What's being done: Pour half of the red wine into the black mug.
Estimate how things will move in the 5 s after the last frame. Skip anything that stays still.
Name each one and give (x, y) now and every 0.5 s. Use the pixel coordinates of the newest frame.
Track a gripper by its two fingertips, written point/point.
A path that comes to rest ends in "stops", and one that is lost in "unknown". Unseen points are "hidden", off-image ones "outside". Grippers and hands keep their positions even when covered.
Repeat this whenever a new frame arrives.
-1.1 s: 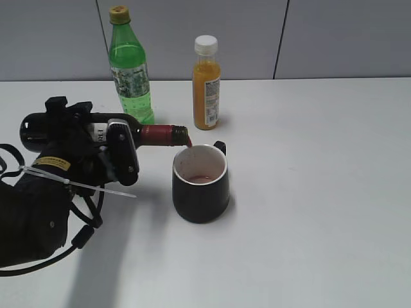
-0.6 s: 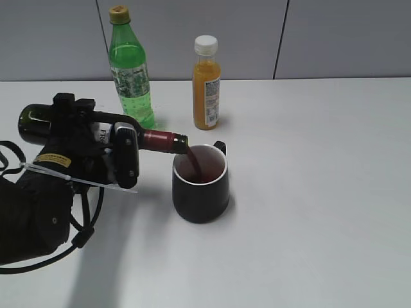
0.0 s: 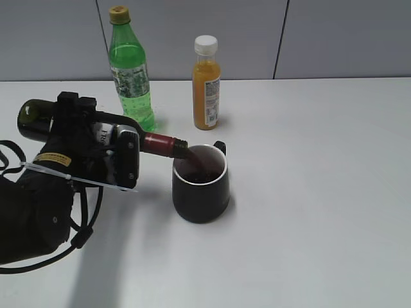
dark red wine bottle: (91, 130) (91, 130) (91, 127) (92, 126) (93, 125) (94, 125) (108, 121) (122, 116) (117, 102) (103, 100) (75, 86)
robot's left gripper: (89, 103)/(90, 134) (90, 103)/(90, 134) (91, 98)/(91, 130) (91, 98)/(91, 129) (91, 98)/(91, 129) (90, 97)/(92, 129) (90, 95)/(99, 126) (112, 93)/(131, 123) (100, 102)/(134, 115) (95, 100)/(130, 107) (75, 81)/(106, 89)

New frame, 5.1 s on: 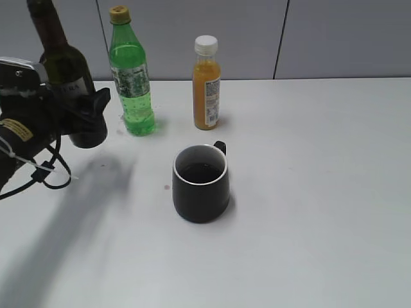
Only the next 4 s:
dark red wine bottle: (71, 83) (61, 97) (74, 121) (72, 126) (69, 129) stops
robot's left gripper: (71, 81)/(102, 90) (63, 97)/(91, 106) (78, 118)/(104, 128) (72, 123)/(102, 135) (50, 86)/(90, 99) outside outside outside outside

